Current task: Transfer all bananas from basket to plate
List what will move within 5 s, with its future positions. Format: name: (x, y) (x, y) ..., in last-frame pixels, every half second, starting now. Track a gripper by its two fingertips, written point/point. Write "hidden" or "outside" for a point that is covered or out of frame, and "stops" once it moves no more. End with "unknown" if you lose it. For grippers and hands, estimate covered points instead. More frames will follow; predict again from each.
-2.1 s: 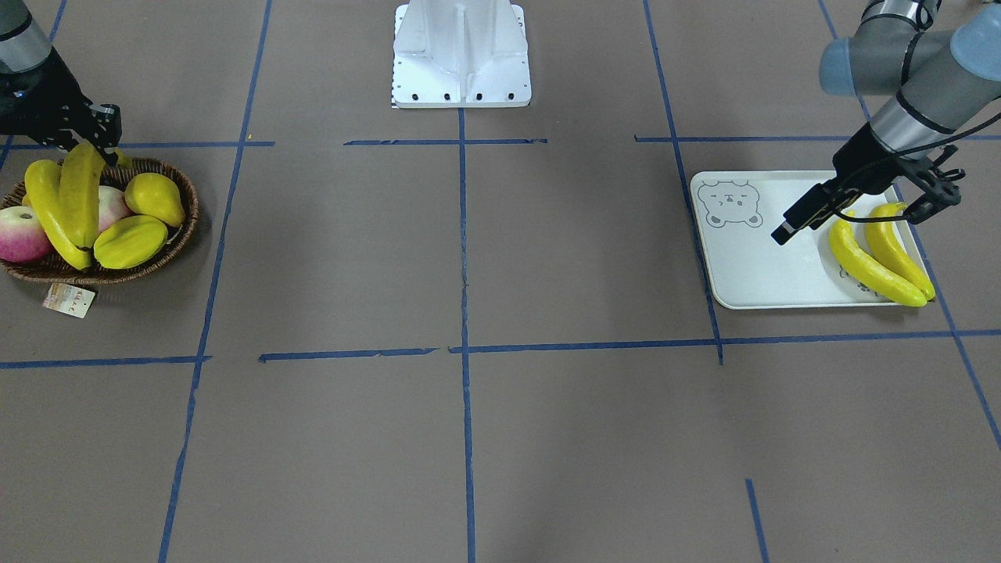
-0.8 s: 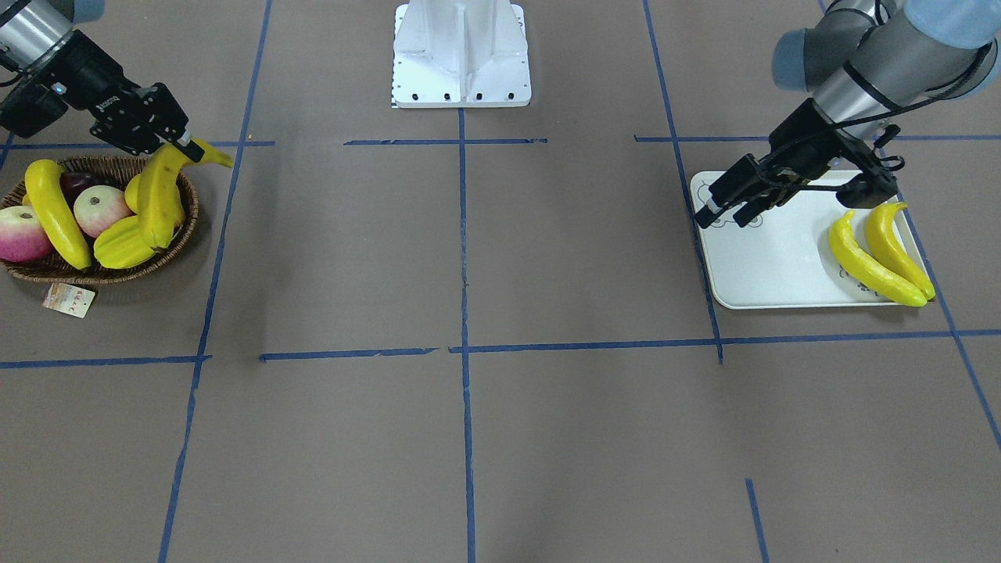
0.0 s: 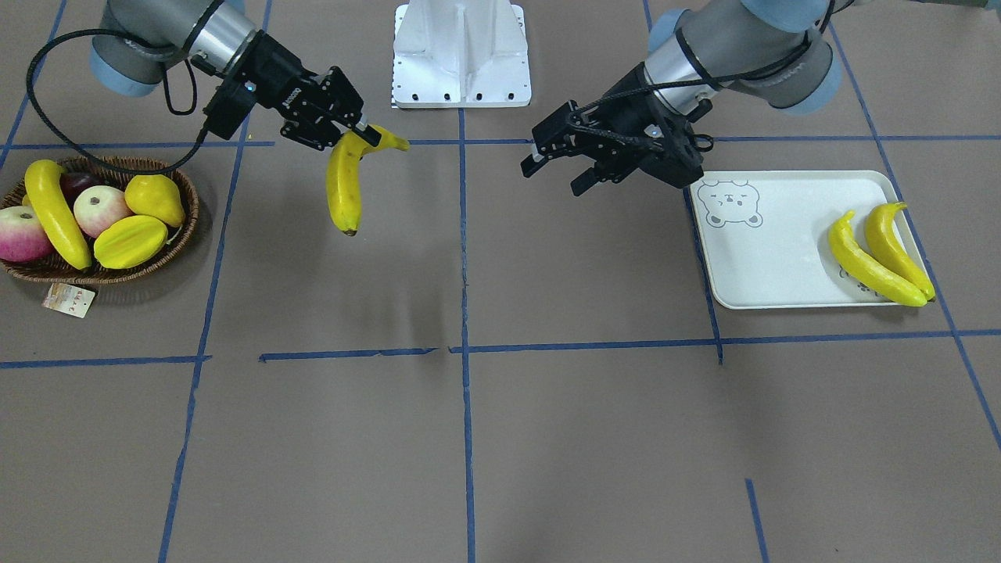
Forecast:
yellow banana: (347, 177) (424, 182) (450, 184) (459, 185) (464, 186) (471, 189) (486, 191) (556, 193) (625, 195) (693, 204) (754, 228)
robot's left gripper: (577, 195)/(531, 177) (506, 192)/(456, 173) (485, 197)/(433, 180) (472, 203)/(430, 190) (459, 204)/(441, 199) (465, 207)/(447, 202) (486, 217)/(468, 215) (552, 236)/(534, 240) (630, 225)/(613, 234) (750, 235)/(738, 248) (828, 247)/(818, 260)
robot's right gripper: (367, 145)/(354, 157) (451, 147)/(436, 159) (484, 146)/(468, 158) (488, 144)/(472, 156) (488, 144)/(472, 156) (491, 135)/(459, 159) (483, 129)/(440, 155) (445, 145)/(397, 163) (398, 139)/(343, 150) (347, 133)/(289, 142) (340, 132)/(281, 141)

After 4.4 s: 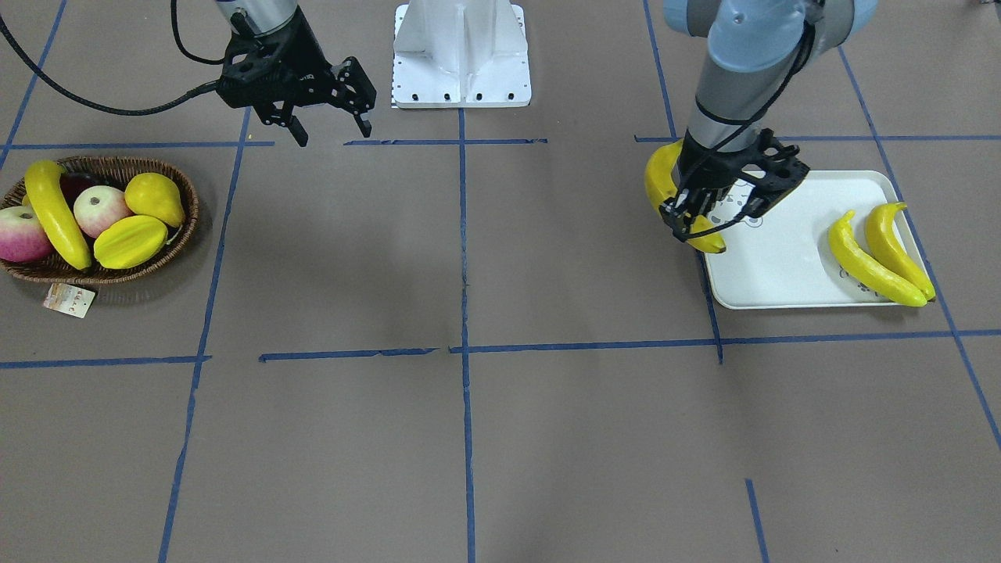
yellow banana: (674, 197) (736, 221) (798, 245) (834, 261) (842, 267) (850, 273) stops
robot's left gripper: (712, 231)/(698, 243) (812, 242)/(802, 255) (845, 263)/(838, 276) (862, 286)/(856, 299) (882, 293)/(876, 308) (889, 275)/(875, 309) (822, 246)/(799, 271) (706, 204)/(667, 218) (679, 199)/(638, 210) stops
robot's right gripper: (358, 134)/(300, 143) (340, 132)/(281, 141) (340, 132)/(281, 141) (340, 132)/(281, 141) (341, 131)/(283, 141) (327, 135)/(268, 144) (249, 146)/(186, 156) (136, 140)/(66, 154) (80, 158)/(16, 178) (63, 173)/(4, 193) (54, 184)/(14, 197)

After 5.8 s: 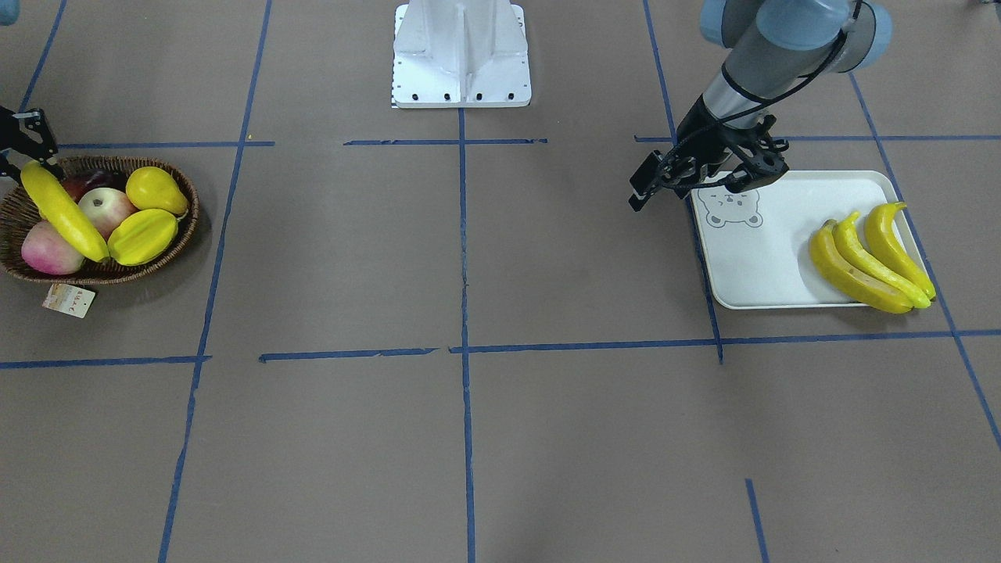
yellow banana: (61, 213) (43, 211) (72, 225) (123, 235) (245, 219) (366, 204) (422, 190) (445, 177) (447, 176) (448, 175) (462, 181)
robot's left gripper: (674, 199)/(633, 210) (664, 202)/(621, 211) (620, 204)/(574, 205) (567, 185)/(518, 181) (530, 171)/(480, 163) (496, 183)/(445, 179) (476, 195)/(424, 195) (463, 202)/(419, 202) (448, 205)/(427, 206) (451, 205)/(431, 206) (468, 213)/(449, 215)
robot's right gripper: (62, 179)/(37, 189) (45, 174)/(20, 185) (75, 189)/(52, 199) (195, 193)/(176, 204) (344, 179)/(326, 191) (417, 156)/(399, 169) (445, 139)/(428, 153) (454, 132)/(436, 146) (454, 131)/(437, 146) (460, 124)/(428, 149) (450, 135)/(407, 162)

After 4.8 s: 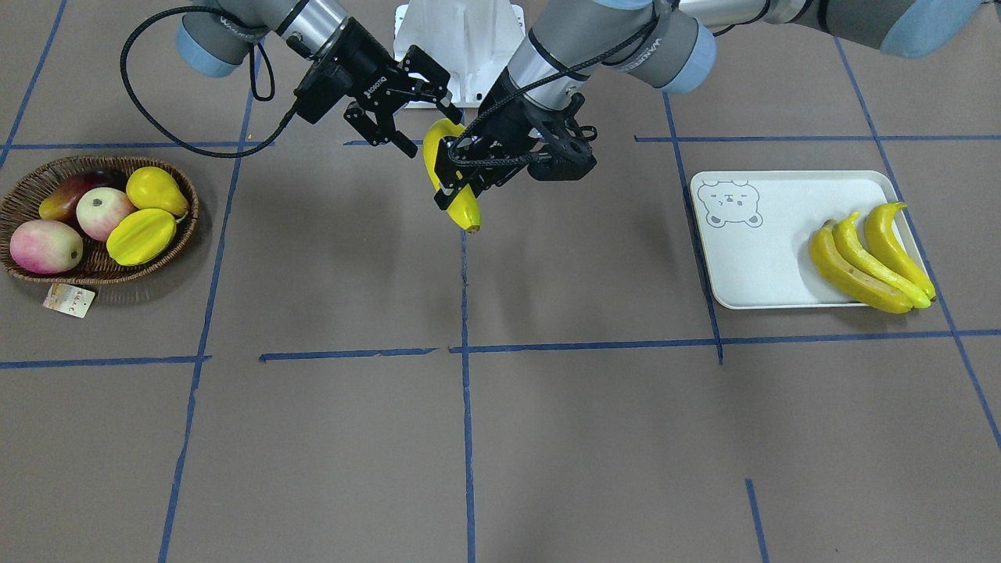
yellow banana: (449, 175) (477, 189) (526, 191) (579, 184) (638, 150) (701, 153) (764, 155) (797, 183) (805, 231) (808, 266) (802, 272)
robot's left gripper: (457, 208)/(437, 210) (483, 220)/(464, 222) (515, 234)/(495, 238) (585, 214)/(564, 219) (648, 173)/(625, 179) (700, 171)/(678, 181) (784, 181)/(764, 194) (832, 200)/(817, 214) (832, 256)/(823, 271) (833, 287)/(827, 302) (836, 285)/(825, 314)
robot's right gripper: (456, 125)/(415, 155) (440, 138)/(395, 161) (422, 117)/(374, 137) (378, 133)/(325, 148) (292, 145)/(234, 158) (199, 154)/(137, 170) (74, 153)/(7, 176) outside outside stops

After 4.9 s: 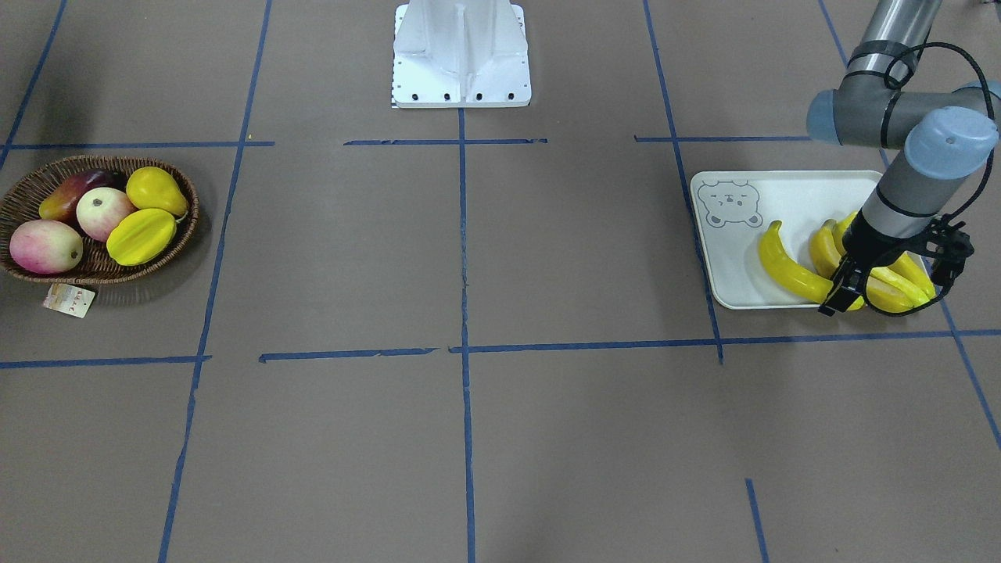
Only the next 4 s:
robot's left gripper: (831, 290)/(823, 313) (896, 270)/(874, 301) (996, 246)/(951, 257) outside outside outside outside outside outside

